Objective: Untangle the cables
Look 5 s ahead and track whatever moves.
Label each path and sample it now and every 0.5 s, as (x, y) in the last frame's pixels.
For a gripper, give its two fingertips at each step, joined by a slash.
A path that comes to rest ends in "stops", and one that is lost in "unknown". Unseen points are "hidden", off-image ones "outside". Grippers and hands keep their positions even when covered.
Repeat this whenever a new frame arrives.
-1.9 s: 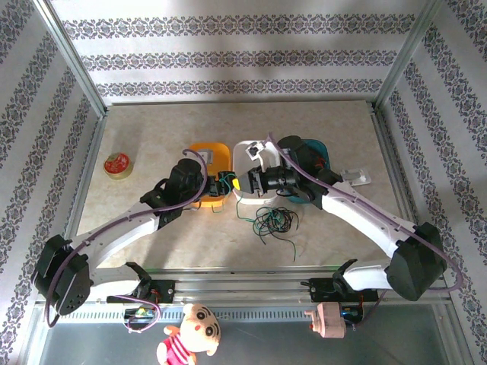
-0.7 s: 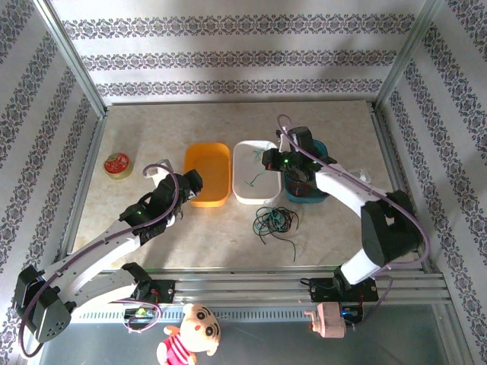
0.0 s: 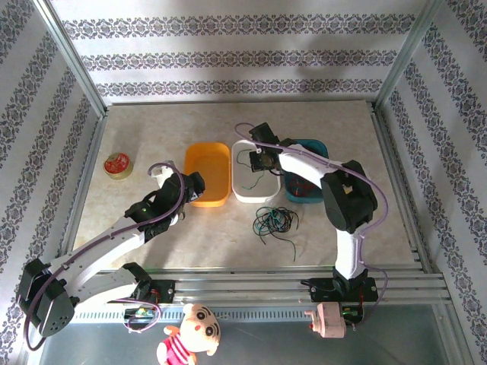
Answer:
green cable: (274, 221) (274, 221) (274, 221) (274, 221) (274, 221) (274, 220) (274, 220) (274, 219) (278, 210) (287, 202) (295, 219)
green cable: (267, 221) (267, 221) (267, 221) (267, 221) (267, 221) (268, 221) (269, 221) (268, 221) (267, 221) (256, 225) (263, 227)
black cable: (276, 224) (276, 224) (276, 224) (276, 224) (276, 224) (278, 223) (278, 222) (277, 222) (279, 218) (279, 210) (283, 222)
robot's left gripper: (176, 187)/(196, 178) (179, 187)/(199, 179) (185, 184)/(206, 178) (205, 183)/(227, 184) (237, 211)/(252, 224) (247, 214)/(260, 227) (255, 213)/(266, 224) (260, 215)/(267, 222) (265, 218)/(265, 218) (249, 229)/(249, 229) (237, 217)/(246, 226)
robot's right gripper: (261, 162)/(261, 162) (263, 169)/(263, 169) (265, 178)/(267, 178) (263, 156)/(276, 154) (273, 216)/(280, 213) (275, 225)/(281, 224) (281, 219)/(286, 219) (279, 219)/(279, 219) (279, 212)/(279, 212) (294, 199)/(294, 200) (301, 217)/(301, 217)

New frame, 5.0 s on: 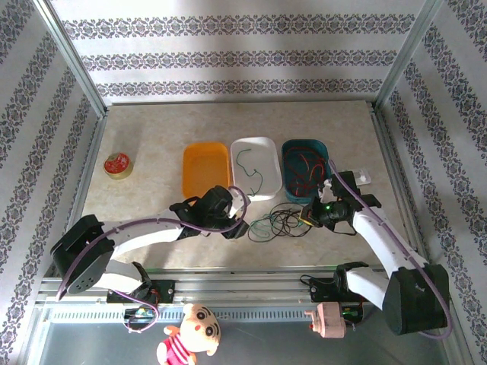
green cable: (295, 219) (283, 217) (289, 210) (298, 202) (316, 194) hidden hidden hidden (317, 154) (290, 164) (257, 176)
green cable: (263, 227) (262, 229) (256, 228) (253, 227) (248, 230) (246, 230) (242, 229) (238, 228) (233, 227) stops
black cable: (283, 222) (272, 226) (273, 223) (272, 221) (272, 219) (270, 218) (268, 218) (265, 220) (262, 221) stops
robot's left gripper: (237, 217)/(246, 226) (262, 209)/(272, 224) (277, 219)/(277, 220) (275, 220)/(275, 220) (268, 224)/(269, 224) (267, 224)/(267, 224) (265, 225)/(266, 225) (263, 224)/(263, 224) (248, 213)/(261, 227) (250, 170)/(264, 185) (248, 173)/(255, 181)
robot's right gripper: (301, 218)/(301, 218) (287, 214)/(287, 214) (287, 211)/(287, 211) (303, 195)/(303, 195) (321, 189)/(321, 189) (361, 185)/(361, 185) (400, 191)/(400, 191) (437, 174)/(437, 174) (341, 150)/(341, 150) (277, 167)/(277, 167) (263, 179)/(263, 179)

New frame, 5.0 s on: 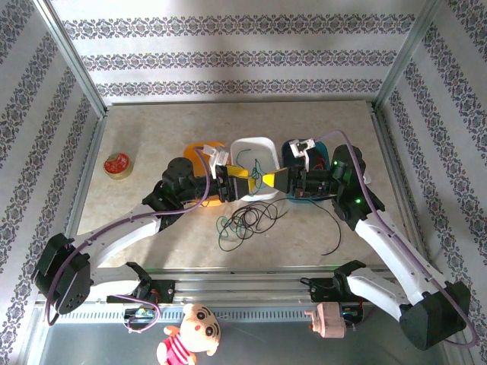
green cable: (257, 176) (257, 175) (255, 177) (253, 181) (251, 183) (251, 184) (264, 170) (267, 167) (258, 177) stops
robot's left gripper: (248, 173)/(255, 181) (253, 176)/(257, 181) (234, 162)/(241, 171) (243, 172)/(248, 180) (246, 173)/(250, 180) (249, 170)/(252, 176) (245, 178)/(247, 180) (241, 180)/(246, 183) (248, 168)/(251, 173) (250, 172)/(252, 175) (250, 174)/(252, 175)
robot's right gripper: (263, 179)/(263, 179) (254, 184)/(254, 184) (263, 181)/(263, 181) (257, 188)/(257, 188) (251, 192)/(251, 192) (243, 200)/(243, 200) (269, 166)/(269, 166) (273, 165)/(273, 165) (262, 185)/(262, 185) (258, 186)/(258, 186) (258, 184)/(258, 184)

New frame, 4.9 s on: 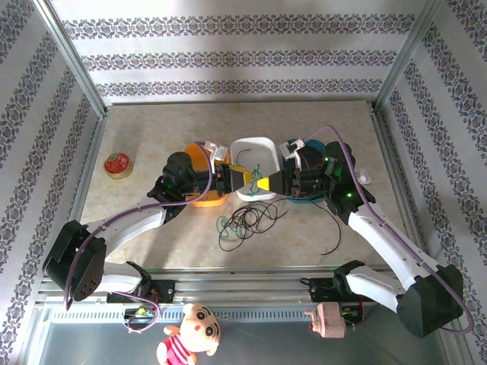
orange plastic bin: (206, 174) (206, 174) (206, 174) (206, 174) (206, 174) (206, 170) (204, 184) (202, 176) (206, 173) stops
robot's left gripper: (250, 173)/(252, 175) (243, 164)/(243, 164) (236, 163)/(236, 163) (199, 160)/(216, 158) (198, 177)/(217, 176) (199, 201)/(219, 202) (206, 220)/(224, 223) (206, 206)/(226, 210) (202, 196)/(222, 203) (199, 217)/(217, 225) (205, 220)/(220, 226)
robot's right gripper: (258, 184)/(258, 184) (272, 177)/(272, 177) (276, 184)/(276, 184) (271, 183)/(271, 183) (264, 174)/(269, 176) (273, 169)/(282, 171) (276, 173)/(284, 175) (275, 173)/(283, 175) (276, 174)/(284, 176) (278, 179)/(286, 181) (278, 181)/(285, 182)

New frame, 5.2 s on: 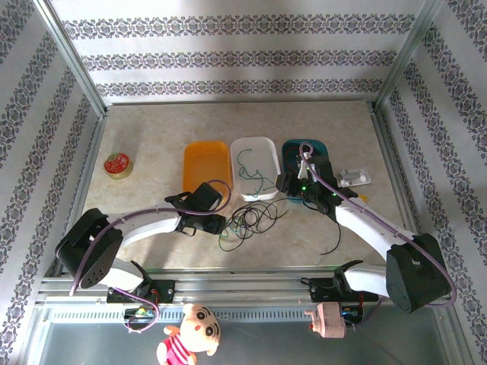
green cable: (230, 227) (228, 227) (230, 220) (237, 211) (237, 211) (235, 208) (235, 205) (237, 205) (238, 203) (240, 202) (243, 204)
robot's left gripper: (206, 220)/(220, 225) (209, 221)/(213, 223) (220, 217)/(220, 217) (224, 197)/(224, 197) (224, 197)/(224, 197) (223, 196)/(223, 196) (215, 184)/(215, 184) (222, 185)/(222, 185) stops
robot's right gripper: (277, 181)/(285, 183) (278, 180)/(285, 182) (270, 186)/(277, 186) (238, 204)/(244, 201) (236, 217)/(243, 212) (248, 206)/(248, 206) (255, 209)/(262, 207) (254, 213)/(261, 211) (254, 222)/(261, 219) (252, 233)/(258, 230) (251, 224)/(251, 224)

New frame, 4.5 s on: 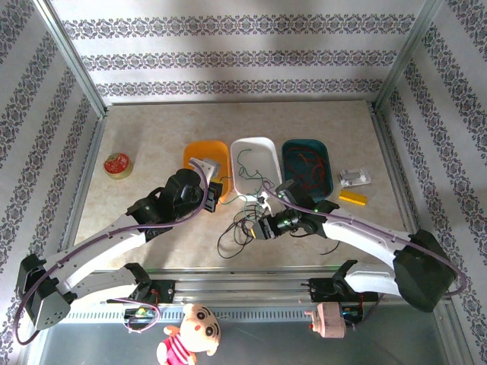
green cable: (240, 202) (243, 204) (246, 206) (249, 209) (253, 212) (255, 204) (255, 179) (257, 164) stops
black cable: (256, 227) (256, 227) (256, 228) (256, 228) (256, 228) (254, 230) (254, 229) (256, 227) (256, 226) (256, 210) (251, 203)
robot's left gripper: (221, 184)/(221, 184) (223, 187)/(223, 187) (227, 196)/(227, 196) (235, 203)/(235, 203) (240, 198)/(240, 198) (228, 199)/(228, 199) (239, 172)/(239, 172) (241, 150)/(248, 152) (224, 160)/(248, 169) (175, 183)/(203, 180) (169, 198)/(196, 193)
robot's right gripper: (252, 232)/(258, 230) (251, 224)/(251, 224) (256, 202)/(256, 202) (253, 205)/(253, 205) (250, 210)/(250, 210) (265, 194)/(265, 194) (263, 211)/(263, 211) (274, 207)/(274, 207) (273, 204)/(273, 204) (252, 146)/(252, 146) (225, 125)/(225, 125)

